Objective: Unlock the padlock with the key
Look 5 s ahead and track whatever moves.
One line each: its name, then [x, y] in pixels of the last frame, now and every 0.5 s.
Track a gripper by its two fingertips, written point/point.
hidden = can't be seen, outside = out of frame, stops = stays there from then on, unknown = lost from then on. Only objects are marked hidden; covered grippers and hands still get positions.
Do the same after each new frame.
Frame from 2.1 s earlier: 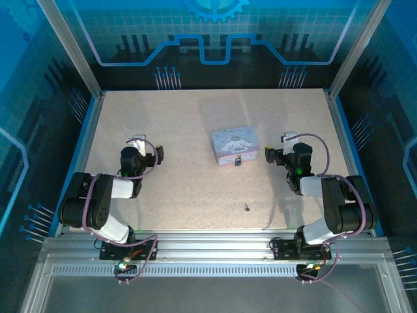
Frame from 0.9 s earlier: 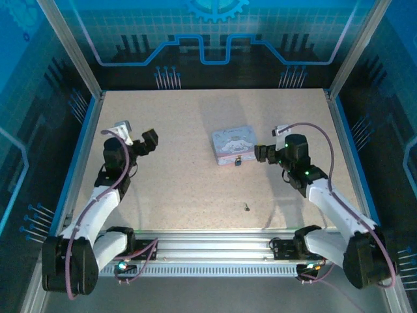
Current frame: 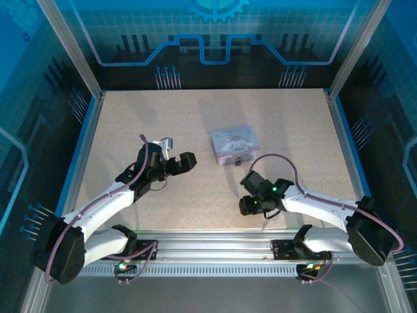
robot's left gripper: [179, 163]/[195, 158] [179, 164]/[195, 158] [179, 164]/[195, 158] [179, 163]/[195, 158] [184, 157]/[198, 151] [200, 155]/[210, 151] [211, 155]/[218, 153] [215, 153]/[216, 153] [217, 149]/[217, 149] [223, 147]/[223, 147] [224, 148]/[224, 148]
robot's right gripper: [244, 209]/[255, 207] [246, 211]/[254, 210] [246, 210]/[252, 209] [247, 207]/[248, 207] [241, 191]/[242, 191] [220, 162]/[220, 162] [216, 161]/[216, 161] [216, 161]/[216, 161] [228, 166]/[236, 156] [224, 165]/[227, 158] [223, 160]/[225, 155]

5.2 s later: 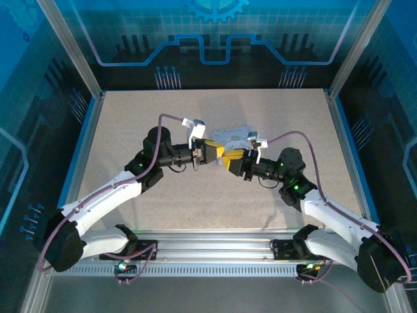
light blue and pink tin box: [236, 145] [236, 145] [236, 145] [236, 145] [236, 145] [236, 145] [236, 145] [236, 146] [233, 152] [227, 163] [227, 164]
small blue padlock: hidden hidden hidden hidden hidden [238, 162] [238, 162] [238, 162] [232, 167] [220, 179] [220, 179]
small metal key: [223, 155] [223, 155] [223, 154] [224, 154] [232, 152] [258, 153] [277, 160] [278, 163] [277, 164] [272, 165] [256, 163]
robot's left gripper: [224, 149]/[224, 149] [225, 149]/[225, 149] [224, 147]/[225, 150] [203, 135]/[210, 138] [198, 140]/[207, 143] [219, 151]/[231, 151] [248, 139]/[263, 141] [251, 144]/[265, 147] [245, 153]/[259, 158] [236, 171]/[250, 177] [222, 157]/[237, 164]
robot's right gripper: [223, 159]/[225, 156] [223, 157]/[224, 155] [223, 155]/[223, 155] [228, 157]/[228, 157] [232, 154]/[232, 154] [264, 155]/[264, 155] [279, 165]/[279, 165] [279, 166]/[280, 166] [279, 168]/[279, 168] [276, 169]/[276, 169] [257, 166]/[257, 166]

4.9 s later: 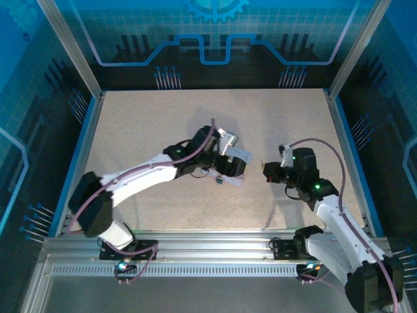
small metal key: [262, 164] [231, 159] [231, 159] [230, 159] [230, 159] [230, 159] [230, 159] [230, 159] [230, 159] [234, 158] [238, 174]
robot's left gripper: [230, 160]/[244, 167] [203, 169]/[219, 177] [205, 174]/[220, 183] [209, 176]/[223, 184] [213, 178]/[225, 185] [217, 178]/[227, 183] [219, 179]/[227, 182] [222, 178]/[229, 181] stops
robot's right gripper: [264, 167]/[264, 167] [234, 162]/[234, 162] [232, 161]/[232, 161] [233, 162]/[233, 162] [233, 162]/[233, 162] [233, 162]/[233, 162] [233, 162]/[233, 162] [232, 162]/[232, 162] [232, 162]/[232, 162] [236, 160]/[236, 160] [241, 178]/[241, 178]

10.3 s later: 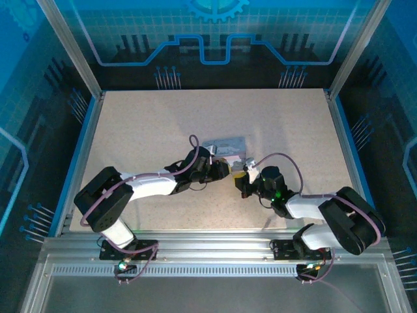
small metal key: [232, 173] [231, 172] [229, 171] [230, 171] [230, 171] [230, 171] [229, 169] [230, 171] [233, 175] [236, 179] [235, 183]
robot's left gripper: [226, 171]/[229, 171] [225, 171]/[228, 170] [224, 170]/[227, 170] [224, 170]/[227, 169] [225, 170]/[227, 169] [224, 169]/[227, 169] [223, 167]/[226, 167] [225, 170]/[228, 169] [222, 176]/[230, 174] [200, 166]/[212, 161] [209, 181]/[216, 173]
robot's right gripper: [234, 177]/[234, 177] [233, 175]/[233, 175] [231, 175]/[231, 175] [233, 173]/[233, 173] [233, 173]/[233, 173] [232, 172]/[232, 172] [229, 169]/[229, 169] [231, 172]/[231, 172] [234, 176]/[234, 176] [236, 178]/[236, 178] [236, 183]/[236, 183]

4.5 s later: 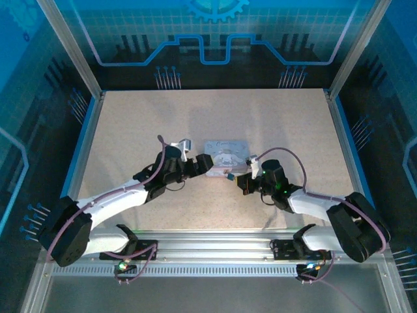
robot's left gripper: [200, 166]/[213, 161] [209, 180]/[216, 173] [218, 187]/[223, 179] [224, 191]/[228, 183] [228, 187]/[230, 181] [230, 182]/[232, 176] [230, 181]/[231, 178] [228, 178]/[229, 177] [226, 177]/[226, 176] stops
robot's right gripper: [236, 178]/[236, 178] [236, 183]/[236, 183] [236, 183]/[236, 183] [236, 184]/[236, 184] [237, 184]/[237, 184] [236, 184]/[236, 184] [235, 184]/[236, 184] [233, 181]/[239, 182] [238, 171]/[251, 162] [240, 188]/[246, 170] [238, 187]/[242, 172]

